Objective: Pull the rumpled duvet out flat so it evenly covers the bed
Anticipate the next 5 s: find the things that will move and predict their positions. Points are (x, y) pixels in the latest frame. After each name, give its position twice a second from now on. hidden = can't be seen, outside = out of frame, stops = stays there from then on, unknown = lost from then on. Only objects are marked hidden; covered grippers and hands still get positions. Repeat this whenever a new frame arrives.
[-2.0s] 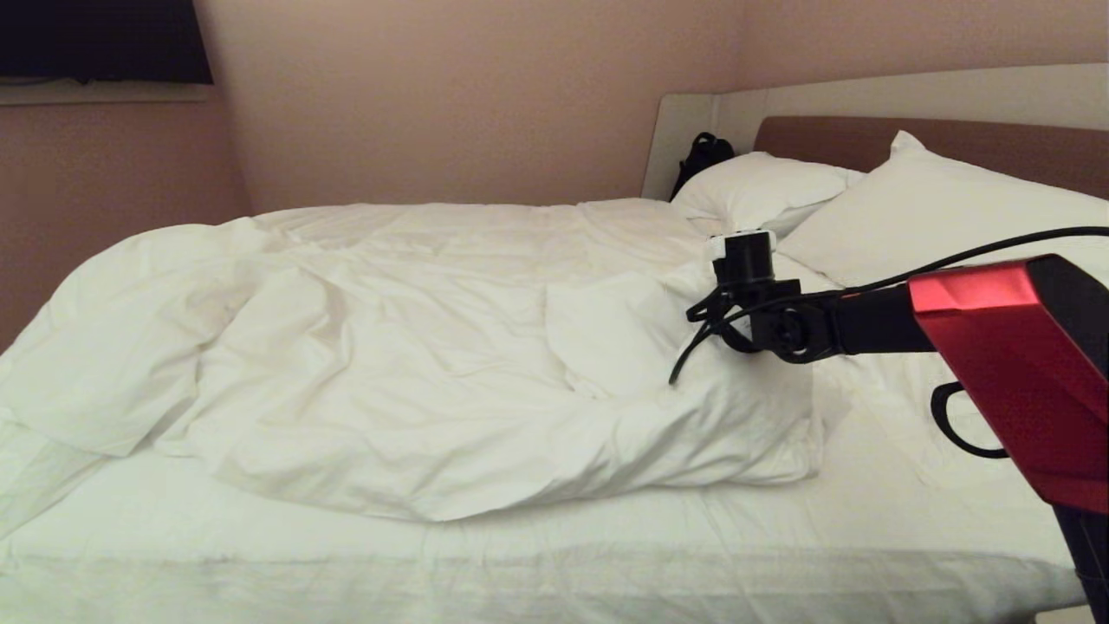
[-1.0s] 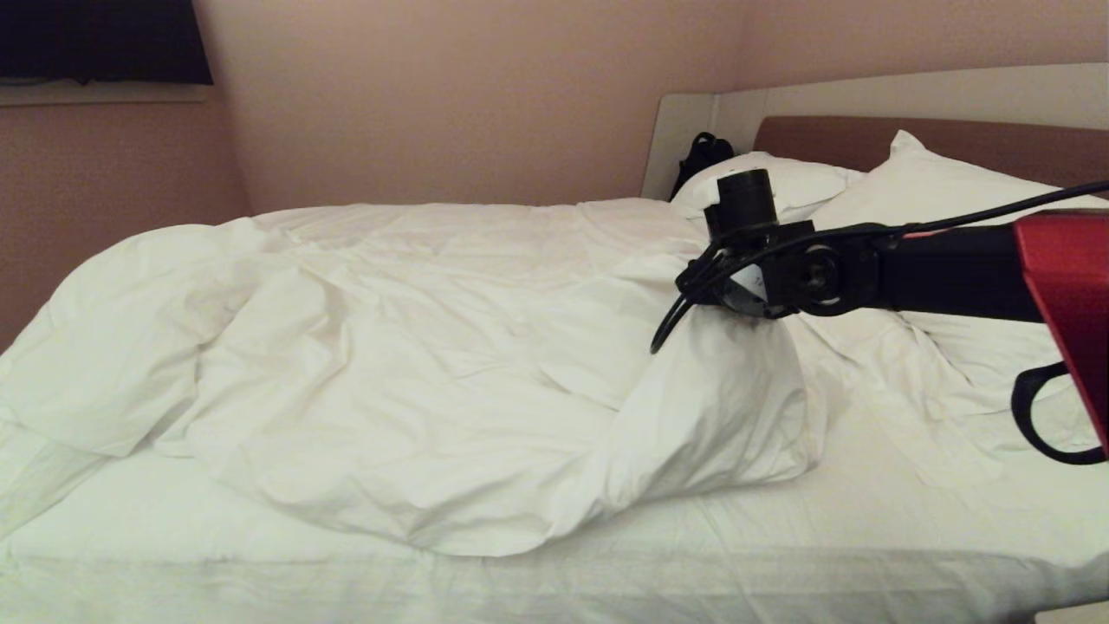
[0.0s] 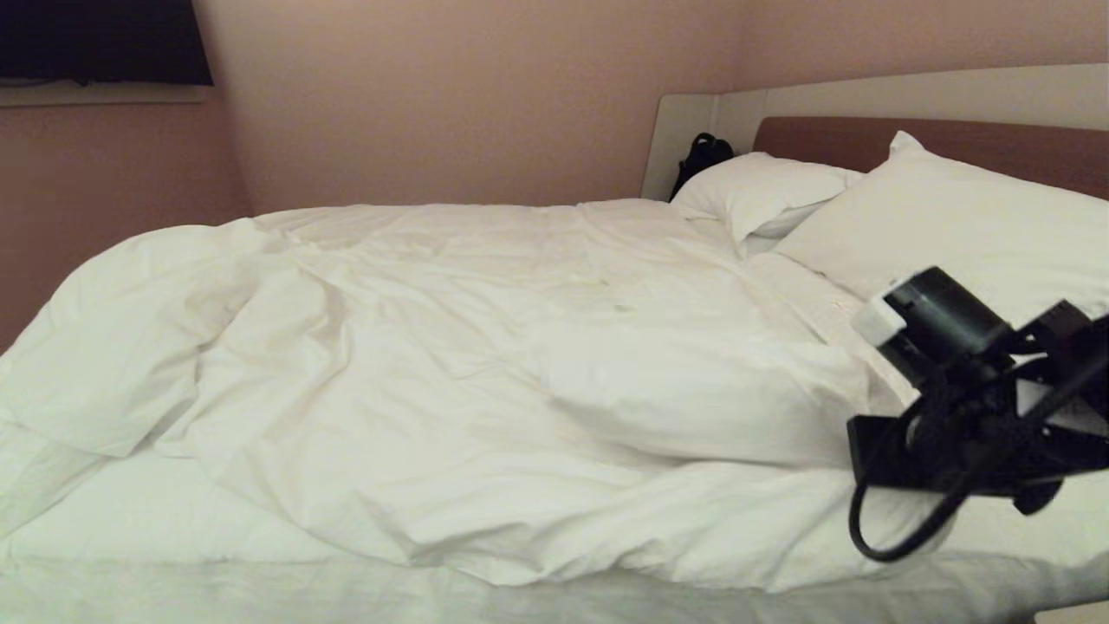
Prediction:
robot's right gripper: (900, 462) (948, 579) (916, 610) (894, 591) (940, 598) outside outside outside outside outside outside

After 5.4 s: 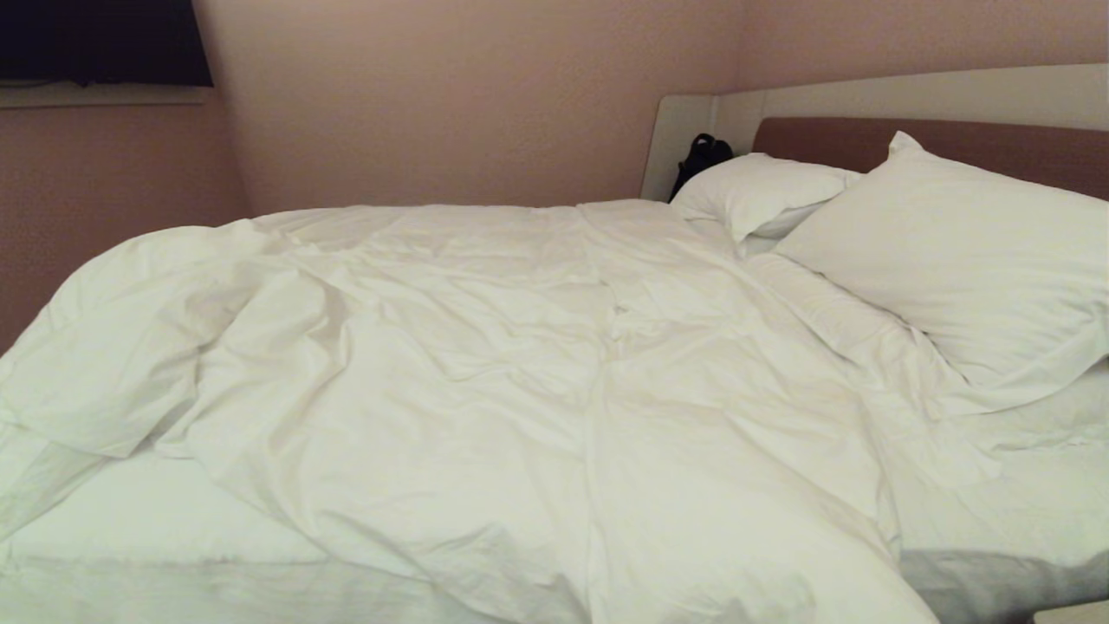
robot's right gripper: outside outside (1020, 481) (1017, 479) (987, 493) (971, 534) (951, 552) (935, 526) (914, 516) (889, 508) (893, 504)

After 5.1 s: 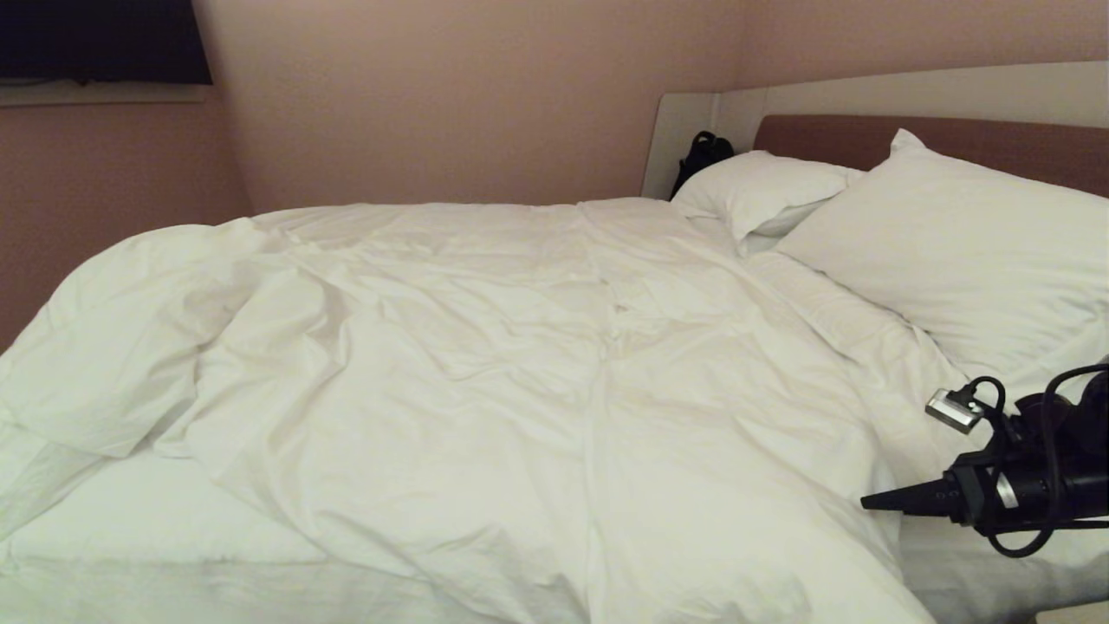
robot's right gripper: (894, 505) (895, 505) (890, 506) (889, 506) (900, 502) (946, 500) (964, 488) (975, 470) (945, 448) (942, 432) (1069, 459)

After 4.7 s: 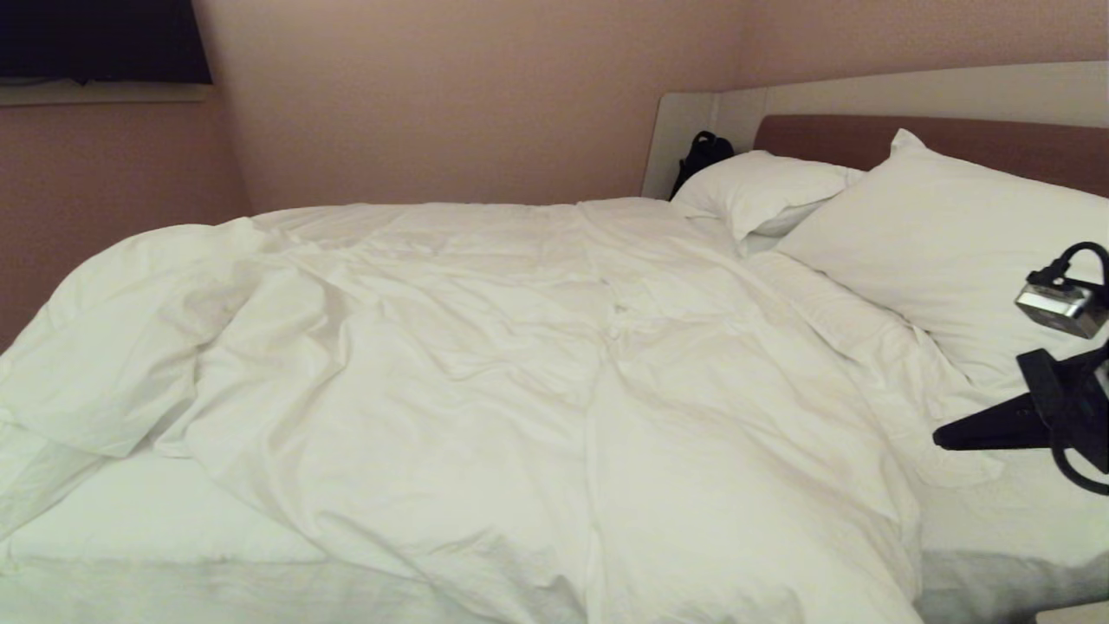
white duvet: (487, 392) (487, 392) (487, 392) (487, 392) (487, 392) (487, 392) (487, 391) (485, 384) (482, 367) stops
robot's right gripper: (973, 433) outside outside outside outside outside outside outside outside outside outside

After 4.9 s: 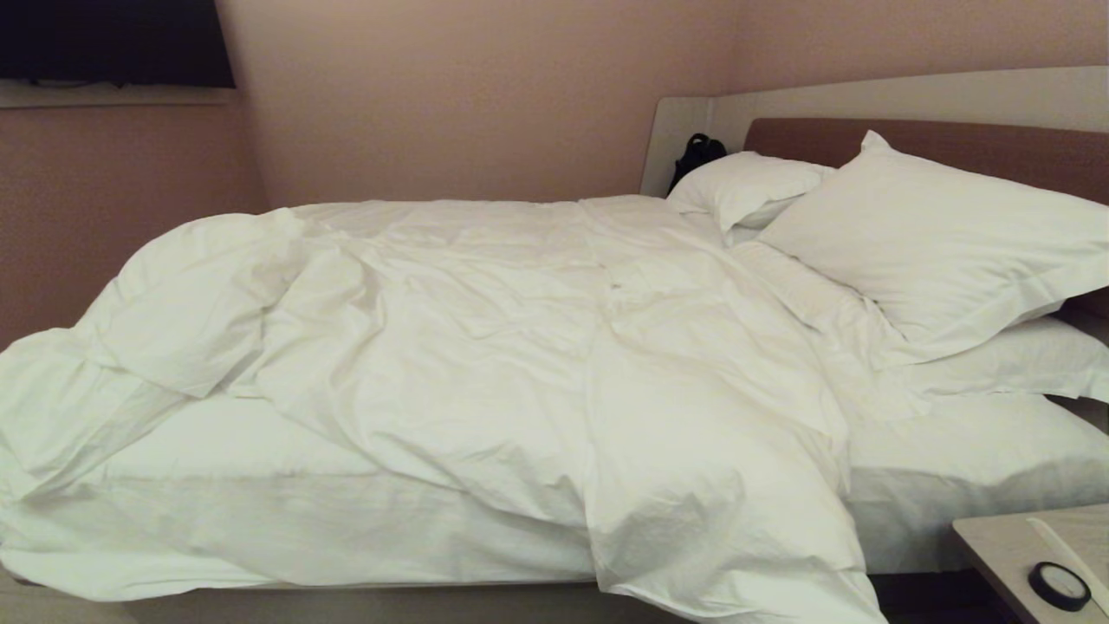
robot's right gripper: outside (1050, 606) (1004, 521) (949, 495) (934, 538) (921, 559) (904, 569) (890, 574) (883, 545) (881, 551) (885, 556)

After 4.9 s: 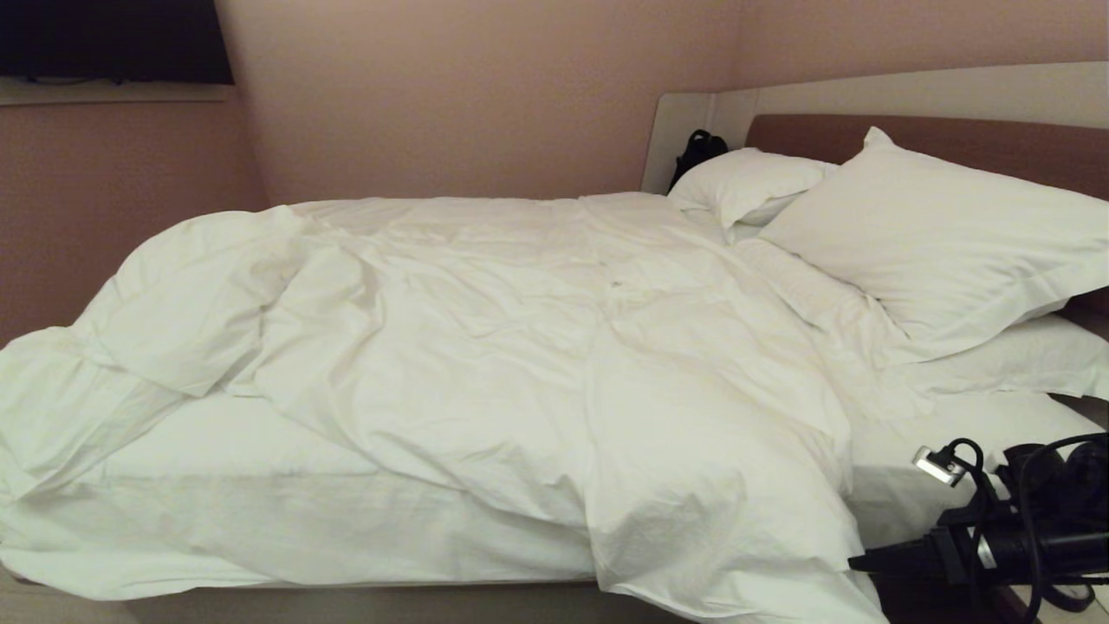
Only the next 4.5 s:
robot's right gripper: (885, 558) (885, 578) (888, 593) (890, 573) (884, 581) (865, 583) (861, 587) (856, 588) (856, 590) (865, 600)

